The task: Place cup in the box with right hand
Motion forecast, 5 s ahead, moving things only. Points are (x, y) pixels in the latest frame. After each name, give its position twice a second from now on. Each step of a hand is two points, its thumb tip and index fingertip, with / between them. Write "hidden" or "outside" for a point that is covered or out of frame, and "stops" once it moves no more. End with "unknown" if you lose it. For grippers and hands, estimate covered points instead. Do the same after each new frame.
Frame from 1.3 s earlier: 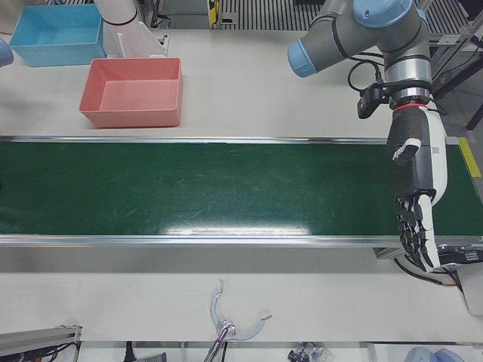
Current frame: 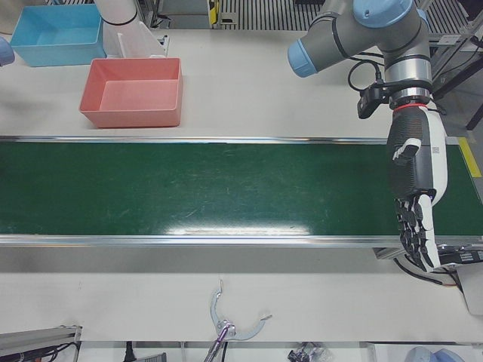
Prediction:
blue plastic cup: hidden hidden hidden (12, 120) (30, 97) (50, 71) (57, 62) (61, 58) (64, 55) (66, 57) (77, 63)
left robot hand: outside outside outside (30, 112)/(7, 122) (48, 90)/(31, 97) (67, 65)/(58, 70) (73, 56)/(68, 60) (75, 52)/(72, 55) (77, 50)/(75, 54) (78, 51)/(77, 56) (87, 57)/(89, 63)

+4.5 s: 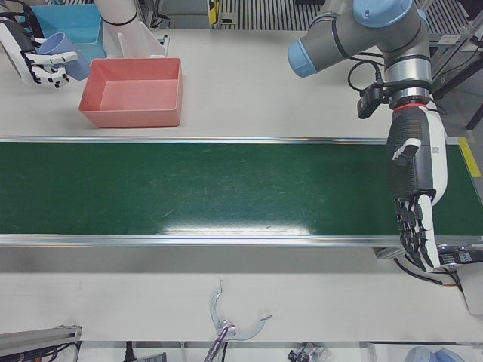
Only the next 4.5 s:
blue plastic cup: (66, 57) (77, 63) (88, 69) (99, 76) (107, 83) (112, 88) (109, 84) stops
left robot hand: (78, 51)/(77, 56) (87, 57)/(89, 63) (97, 63)/(101, 70) (104, 66)/(111, 76) (99, 51)/(108, 77) (86, 43)/(91, 72) (50, 56)/(36, 54) outside outside outside

